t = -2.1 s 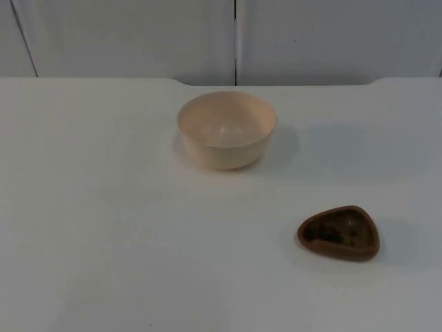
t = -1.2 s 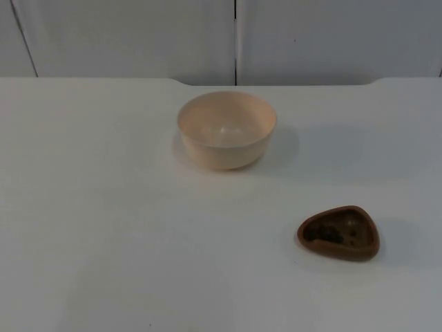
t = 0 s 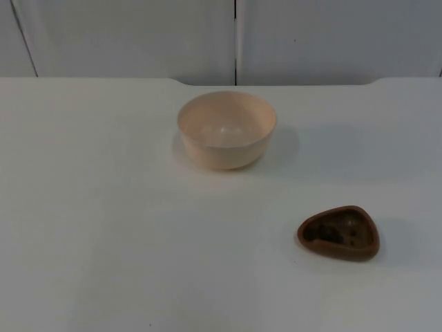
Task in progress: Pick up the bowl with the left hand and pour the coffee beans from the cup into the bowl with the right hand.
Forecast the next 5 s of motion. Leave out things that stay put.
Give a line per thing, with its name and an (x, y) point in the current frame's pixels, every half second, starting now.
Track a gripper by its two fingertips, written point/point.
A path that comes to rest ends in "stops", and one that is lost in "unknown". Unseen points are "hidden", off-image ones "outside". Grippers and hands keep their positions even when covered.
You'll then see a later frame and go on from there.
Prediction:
robot's left gripper: outside outside outside outside outside outside outside (119, 65)/(173, 49) (131, 121)/(180, 102) (158, 137)/(203, 117) (161, 147)/(200, 129)

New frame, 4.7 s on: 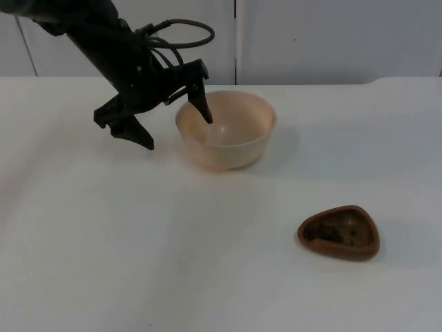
pale pink bowl: (227, 129) (227, 129) (225, 114) (209, 101) (179, 119) (156, 151) (180, 201) (187, 210) (187, 208) (188, 207) (194, 209)
robot's left gripper: (158, 143)/(203, 123) (166, 144)/(195, 131) (180, 124)/(181, 123) (166, 95)/(167, 95) (125, 121)/(126, 121) (91, 146)/(92, 146) (124, 194)/(125, 195) (119, 196)/(120, 196) (128, 194)/(129, 194) (130, 194)/(131, 194) (134, 193)/(135, 193)

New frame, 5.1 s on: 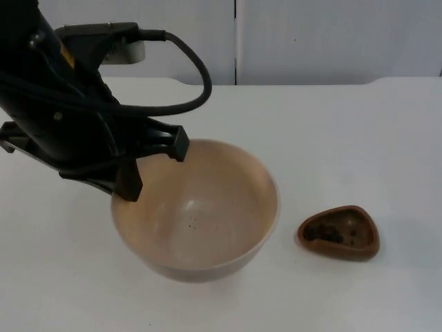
pale pink bowl: (195, 210) (197, 208) (198, 205) (199, 203) (199, 201) stops
brown triangular wooden cup: (340, 234) (340, 234) (340, 234) (340, 234) (340, 234) (340, 234) (340, 234) (341, 233) (342, 231) (347, 218) (354, 191)
dark coffee beans: (325, 234) (325, 234) (325, 234) (325, 234) (325, 234) (325, 234) (325, 234) (326, 233) (327, 232) (331, 219) (337, 193)
robot's left gripper: (134, 193)/(135, 193) (134, 192)/(135, 192) (136, 189)/(137, 189) (136, 189)/(137, 189) (137, 187)/(138, 187) stops
robot's right gripper: outside outside outside (417, 134)/outside (384, 162)/outside (364, 191)/(427, 183) (351, 205)/(410, 199) (350, 221)/(396, 218) (355, 230)/(381, 228) (363, 229)/(372, 228) (374, 191)/(382, 190)

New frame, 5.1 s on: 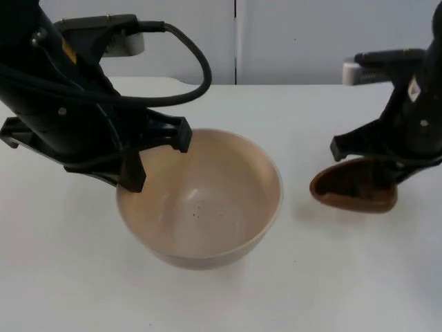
brown triangular wooden cup: (355, 185) (390, 116) (415, 47) (402, 9) (319, 73) (280, 90) (274, 59) (269, 35) (257, 18) (243, 0) (231, 0)
dark coffee beans: (338, 187) (371, 121) (394, 53) (379, 15) (295, 82) (259, 104) (254, 79) (249, 63) (237, 75) (218, 115) (203, 190)
robot's right gripper: (379, 182)/(387, 181) (427, 138)/(436, 136) (440, 9)/outside outside (342, 68)/(350, 66) (299, 73)/(306, 68) (285, 28)/(291, 20) outside outside outside outside

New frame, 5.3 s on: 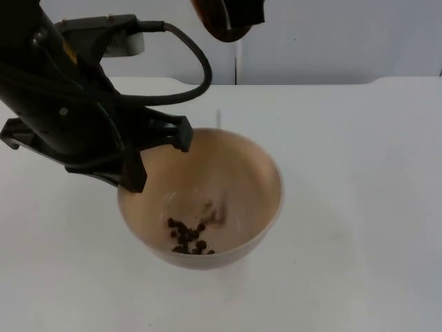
pale pink bowl: (201, 198) (201, 198) (201, 198) (201, 198) (201, 198) (201, 198) (205, 192) (206, 203) (208, 239) (210, 249) (209, 254)
brown triangular wooden cup: (224, 0) (234, 0) (244, 0) (256, 6) (272, 22) (279, 26) (298, 27) (349, 77) (364, 136) (352, 172) (352, 208)
dark coffee beans: (194, 234) (194, 236) (194, 237) (194, 238) (195, 239) (195, 239) (200, 232) (199, 243) (198, 276) (200, 285) (203, 290)
robot's left gripper: (138, 184)/(139, 184) (139, 184)/(140, 184) (139, 184)/(140, 184) (139, 184)/(140, 184) (139, 184)/(140, 184) (139, 184)/(140, 184) (142, 182)/(143, 182) (146, 182)/(147, 182) (151, 228)/(152, 228) (155, 235)/(156, 235) (155, 245)/(156, 246)
robot's right gripper: outside outside outside outside (286, 1)/outside (293, 12)/(299, 8) (311, 18)/(317, 15) (368, 73)/(374, 72) (386, 132)/(393, 131) (368, 173)/(375, 172) (367, 206)/(373, 205)

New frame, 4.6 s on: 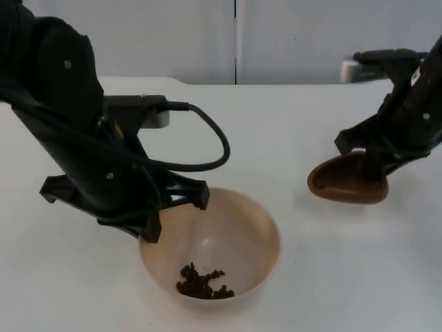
brown triangular wooden cup: (349, 178) (352, 215) stops
robot's left gripper: (155, 237)/(156, 237) (155, 246)/(155, 246) (153, 245)/(153, 245) (130, 243)/(177, 249) (123, 196)/(192, 203) (88, 24)/(173, 16) outside outside outside outside outside
robot's right gripper: (366, 178)/(373, 177) (369, 213)/(376, 212) (370, 216)/(377, 214) (356, 213)/(386, 209) (369, 122)/(410, 118) outside outside outside outside outside outside

